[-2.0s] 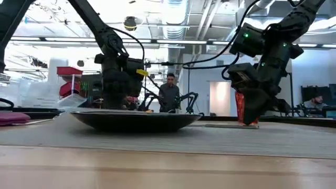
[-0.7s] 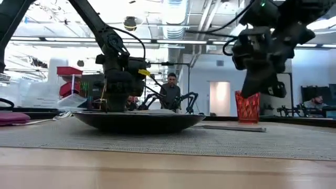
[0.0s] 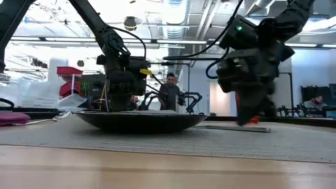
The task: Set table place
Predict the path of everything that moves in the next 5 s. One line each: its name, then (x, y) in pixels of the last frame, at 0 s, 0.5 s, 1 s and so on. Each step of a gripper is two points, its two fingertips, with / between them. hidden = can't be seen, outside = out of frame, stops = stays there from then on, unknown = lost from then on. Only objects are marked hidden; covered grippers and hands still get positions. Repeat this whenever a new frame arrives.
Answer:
right gripper: (238, 125)/(242, 125) (236, 107)/(240, 108) (207, 118)/(211, 119) (196, 124)/(199, 125) (211, 118)/(214, 119) (233, 114)/(237, 115) (248, 117)/(253, 117) (225, 111)/(229, 112) (199, 116)/(202, 117) (205, 119)/(209, 120) (227, 120)/(231, 121)

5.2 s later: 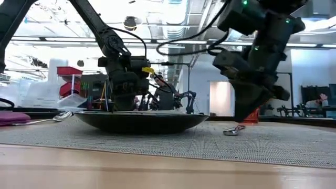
black plate: (141, 122) (142, 122) (143, 122) (142, 122) (135, 121) (131, 121) stops
gray woven placemat: (177, 140) (179, 140) (181, 140) (182, 139) (174, 136) (167, 135) stops
silver knife: (233, 131) (233, 132) (234, 133) (230, 134) (219, 132) stops
silver spoon: (45, 119) (45, 119) (45, 119) (45, 119) (45, 119) (45, 119) (45, 119) (45, 119) (74, 108) (144, 77) (195, 72)
left gripper: (122, 117)/(127, 117) (124, 117)/(128, 117) (125, 117)/(130, 117) (126, 117)/(130, 117) (117, 116)/(122, 116) (106, 110)/(111, 110) (91, 105)/(99, 105) (65, 117)/(76, 116) (77, 112)/(88, 111) (146, 82)/(152, 80) (194, 70)/(198, 66)
right gripper: (235, 121)/(239, 122) (223, 113)/(227, 114) (211, 104)/(215, 106) (207, 98)/(211, 100) (243, 107)/(248, 108) (271, 115)/(276, 116) (267, 105)/(271, 107) (271, 88)/(275, 90) (276, 75)/(280, 76) (282, 67)/(286, 69) (284, 63)/(289, 65)

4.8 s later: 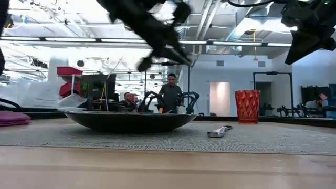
silver knife: (219, 131) (218, 131) (217, 131) (217, 131) (218, 132) (219, 132) (224, 133) (226, 132) (226, 132) (228, 133) (229, 133)
silver spoon: (187, 59) (207, 91) (227, 123) (226, 125) (227, 125) (228, 125) (233, 125) (268, 98) (282, 115) (285, 128) (285, 128)
left gripper: (188, 65)/(191, 62) (202, 78)/(208, 72) (216, 92)/(225, 82) (128, 107)/(131, 106) (115, 112)/(119, 112) (103, 118)/(108, 118) (103, 118)/(108, 118) (103, 118)/(108, 118) (103, 118)/(108, 118) (106, 118)/(110, 118) (107, 118)/(111, 118)
right gripper: (285, 63)/(289, 65) (283, 62)/(288, 65) (282, 61)/(287, 65) (248, 80)/(253, 82) (233, 93)/(241, 98) (218, 106)/(230, 113) (220, 121)/(226, 123) (244, 100)/(248, 100) (247, 98)/(254, 100) (262, 106)/(269, 108) (294, 122)/(301, 124)

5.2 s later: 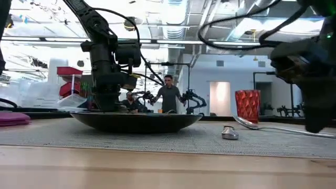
silver spoon: (285, 128) (285, 128) (273, 131) (273, 131) (265, 129) (265, 129) (265, 129) (265, 129) (270, 130) stops
right gripper: (307, 131)/(316, 133) (302, 127)/(309, 129) (280, 121)/(286, 122) (269, 126)/(276, 129) (248, 122)/(254, 123) (237, 119)/(243, 121) (227, 116)/(232, 118) (216, 113)/(221, 116) (231, 117)/(237, 120) (238, 123)/(243, 125) (237, 125)/(243, 126)

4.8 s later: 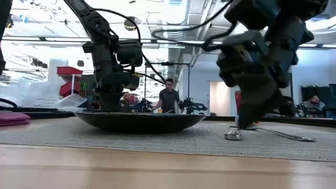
black plate: (140, 122) (140, 122) (140, 122) (138, 122) (132, 122) (129, 122) (129, 122) (129, 122) (129, 122) (129, 122) (138, 117)
gray woven placemat: (175, 138) (175, 138) (175, 138) (173, 138) (168, 137) (166, 136) (166, 136) (166, 136) (166, 136) (166, 136) (169, 137)
silver knife: (233, 134) (239, 134) (245, 134) (246, 134) (239, 133) (235, 132) (235, 132) (235, 132) (235, 132) (235, 132) (246, 133)
silver spoon: (272, 130) (272, 130) (272, 130) (270, 130) (260, 129) (254, 128) (254, 128) (254, 128) (254, 128) (254, 128) (266, 129)
folded purple napkin: (14, 119) (14, 119) (14, 119) (14, 119) (14, 119) (14, 119) (14, 119) (14, 119) (28, 121) (35, 123) (39, 124)
silver fork: hidden hidden hidden hidden hidden hidden hidden hidden (2, 113) (27, 115) (34, 115)
left gripper: (111, 118)/(116, 118) (111, 118)/(116, 118) (111, 118)/(116, 118) (107, 118)/(111, 118) (98, 116)/(103, 116) (59, 105)/(62, 104) (0, 89)/(0, 87) (0, 114)/(0, 113) (10, 119)/(15, 118) (42, 117)/(47, 117) (68, 115)/(73, 114)
right gripper: (238, 127)/(244, 129) (235, 121)/(241, 123) (233, 114)/(238, 116) (240, 115)/(245, 117) (250, 119)/(255, 121) (251, 119)/(256, 120) (246, 117)/(251, 118) (240, 107)/(245, 109) (242, 102)/(247, 104) (239, 102)/(244, 104) (235, 95)/(239, 97)

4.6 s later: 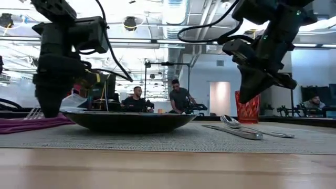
black plate: (129, 122) (140, 115) (151, 109) (161, 123) stops
gray woven placemat: (166, 136) (170, 138) (174, 139) stops
silver knife: (235, 132) (249, 133) (264, 134) (269, 134) stops
silver spoon: (254, 128) (269, 129) (285, 130) (290, 130) stops
left gripper: (48, 117)/(54, 117) (73, 115)/(78, 113) (99, 112)/(103, 109) (139, 95)/(142, 94) (134, 98)/(137, 97) (129, 99)/(133, 98) (127, 100)/(130, 99) (126, 100)/(129, 99) (127, 91)/(130, 90) (128, 76)/(131, 75) (132, 30)/(134, 28)
right gripper: (239, 102)/(244, 104) (234, 93)/(238, 95) (229, 84)/(233, 86) (248, 91)/(251, 92) (250, 76)/(255, 77) (248, 83)/(254, 85) (245, 99)/(249, 99) (244, 99)/(248, 99) (241, 82)/(245, 85) (235, 57)/(241, 62) (242, 15)/(251, 12)

